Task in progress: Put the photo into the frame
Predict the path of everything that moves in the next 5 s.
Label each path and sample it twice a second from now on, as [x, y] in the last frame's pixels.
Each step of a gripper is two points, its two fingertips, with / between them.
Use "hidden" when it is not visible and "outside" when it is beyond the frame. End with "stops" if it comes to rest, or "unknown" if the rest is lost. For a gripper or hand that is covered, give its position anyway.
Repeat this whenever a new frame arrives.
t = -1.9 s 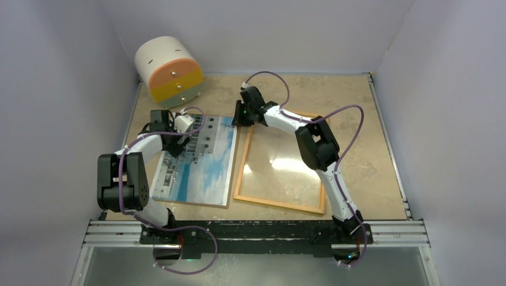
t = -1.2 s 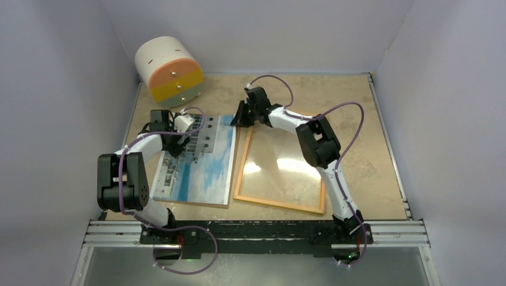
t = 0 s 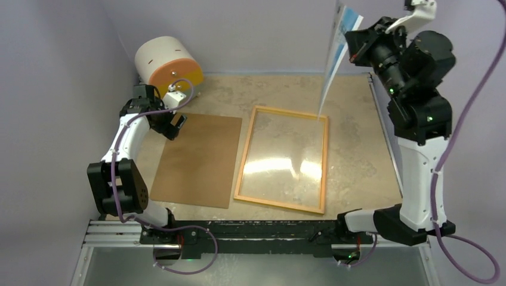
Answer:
photo print with white back: [336, 54] [326, 87] [308, 126] [293, 158] [287, 158] stops
robot's left gripper: [159, 122]/[177, 134] [160, 124]/[178, 137] [159, 127]/[177, 139] [158, 127]/[177, 140] [162, 128]/[180, 141] [185, 131]/[200, 145] [195, 131]/[209, 146] [190, 131]/[205, 146] [187, 130]/[202, 146] stops
robot's right gripper: [348, 32]/[348, 32] [277, 106]/[277, 106] [255, 120]/[255, 120] [264, 115]/[264, 115] [259, 114]/[259, 114] [268, 110]/[268, 110] [275, 112]/[275, 112] [281, 113]/[281, 113] [276, 117]/[276, 117] [269, 112]/[277, 121] [261, 103]/[277, 117]

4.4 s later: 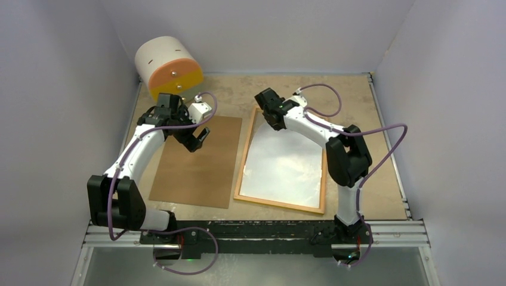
robot's left gripper: [186, 130]/[201, 146] [184, 129]/[200, 146] [182, 129]/[198, 145] [182, 130]/[198, 146] [182, 130]/[198, 146] [182, 132]/[198, 147] [183, 132]/[199, 147] [200, 136]/[213, 153] [225, 162]/[230, 183] [229, 168]/[234, 190] [229, 166]/[233, 189]
robot's right gripper: [272, 115]/[277, 121] [261, 104]/[277, 119] [282, 102]/[290, 110] [286, 113]/[286, 114] [287, 115]/[287, 115] [287, 116]/[288, 116] [288, 116]/[288, 116] [288, 112]/[291, 114] [290, 106]/[293, 107] [291, 111]/[293, 113] [295, 101]/[303, 106]

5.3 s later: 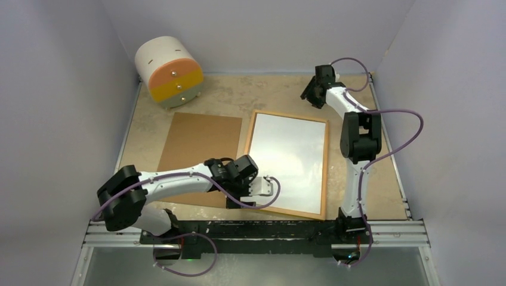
photo print with white back: [285, 163] [293, 153] [294, 151] [288, 154] [281, 157] stops
wooden picture frame: [285, 164] [293, 154] [294, 152] [288, 155] [281, 158] stops
clear plastic pane: [285, 164] [293, 153] [294, 152] [288, 155] [281, 158] stops
brown backing board: [198, 160] [198, 160] [184, 150] [180, 146] stops
robot's left gripper: [239, 179]/[238, 204] [240, 161]/[240, 184] [216, 125]/[223, 145] [213, 109]/[225, 126] [214, 108]/[227, 125] [215, 113]/[229, 130] stops
robot's right gripper: [304, 99]/[313, 105] [309, 104]/[316, 109] [332, 121]/[337, 126] [335, 147]/[340, 153] [336, 155]/[343, 163] [338, 154]/[343, 160] [332, 156]/[336, 161] [331, 158]/[335, 163] [329, 157]/[333, 162] [329, 155]/[332, 159] [328, 150]/[331, 154]

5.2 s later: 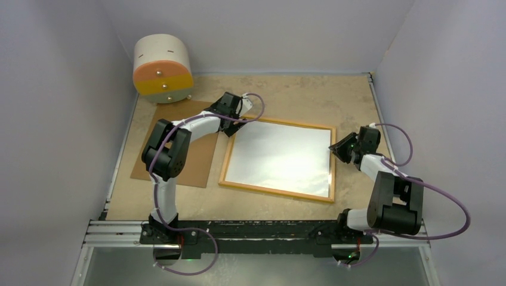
photo print with white back: [280, 158] [280, 161] [281, 165] [282, 166] [283, 166] [284, 167] [281, 162] [276, 156] [277, 146] [284, 129] [289, 121]
wooden picture frame: [280, 159] [280, 162] [281, 166] [282, 167] [283, 167] [284, 167] [281, 163] [276, 157] [277, 146] [284, 131] [289, 123]
clear plastic pane: [280, 159] [280, 162] [281, 166] [282, 167] [283, 167] [284, 167] [281, 163] [276, 157] [277, 146] [284, 130] [289, 122]
robot's left gripper: [216, 114]/[230, 130] [216, 113]/[230, 130] [218, 113]/[232, 129] [223, 113]/[236, 130] [223, 116]/[236, 133] [223, 118]/[236, 135] [227, 134]/[231, 155] [236, 169]/[233, 191] [239, 176]/[239, 178] [265, 156]/[266, 159] [272, 150]/[273, 153]
robot's right gripper: [328, 149]/[331, 153] [327, 146]/[330, 149] [313, 154]/[316, 158] [314, 149]/[322, 157] [327, 155]/[338, 165] [326, 160]/[343, 174] [316, 143]/[328, 158] [316, 142]/[327, 156] [322, 137]/[335, 154] [336, 122]/[347, 142] [316, 132]/[324, 152]

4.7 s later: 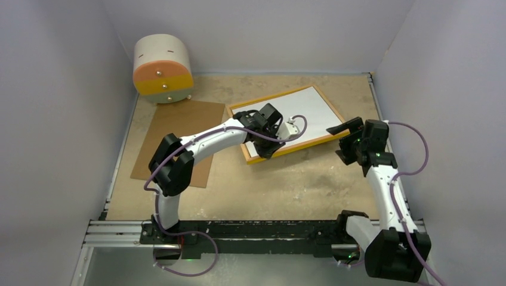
photo print with white back: [288, 122] [290, 120] [291, 118] [292, 114] [290, 111] [286, 106] [274, 112] [262, 121] [259, 117] [261, 121] [262, 122]
wooden picture frame: [288, 123] [290, 122] [291, 120] [292, 115] [290, 113] [288, 109] [279, 110] [270, 120] [271, 128] [276, 138] [277, 141]
clear plastic pane: [288, 122] [290, 121] [291, 119] [292, 114] [290, 112] [286, 108] [275, 116] [265, 129] [264, 127] stops
robot's left gripper: [269, 154]/[270, 156] [272, 150]/[274, 152] [272, 145]/[278, 156] [270, 122]/[277, 139] [275, 118]/[282, 136] [272, 95]/[278, 114] [269, 111]/[274, 129] [267, 78]/[279, 97] [210, 83]/[226, 95] [210, 112]/[223, 126] [210, 114]/[223, 128]
robot's right gripper: [328, 130]/[336, 150] [304, 128]/[311, 147] [302, 128]/[303, 143] [300, 118]/[297, 129] [298, 113]/[294, 121] [297, 106]/[293, 114] [297, 84]/[294, 89] [292, 88]/[289, 92] [295, 109]/[296, 114] [299, 137]/[305, 145] [304, 134]/[317, 147]

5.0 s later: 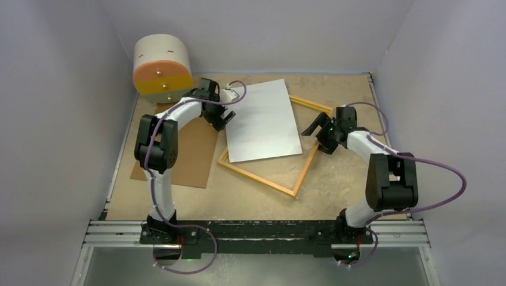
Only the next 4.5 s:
photo print with white back: [262, 122] [262, 122] [262, 122] [262, 114] [262, 102] [253, 95] [244, 103] [239, 139] [226, 150] [212, 147]
clear plastic pane: [263, 125] [263, 125] [263, 125] [265, 120] [268, 112] [259, 110] [248, 118] [240, 145] [227, 160] [222, 164]
robot's left gripper: [210, 114]/[223, 128] [210, 117]/[223, 131] [209, 118]/[222, 132] [213, 131]/[225, 145] [225, 143]/[234, 155] [215, 118]/[226, 132] [186, 93]/[201, 110] [203, 128]/[214, 146] [194, 124]/[206, 142] [177, 123]/[190, 140]
robot's right gripper: [303, 134]/[316, 147] [307, 114]/[322, 126] [289, 106]/[300, 115] [283, 110]/[286, 116] [285, 89]/[285, 89] [285, 70]/[285, 70] [275, 86]/[275, 86] [260, 136]/[260, 136] [250, 142]/[253, 146] [248, 146]/[249, 146]

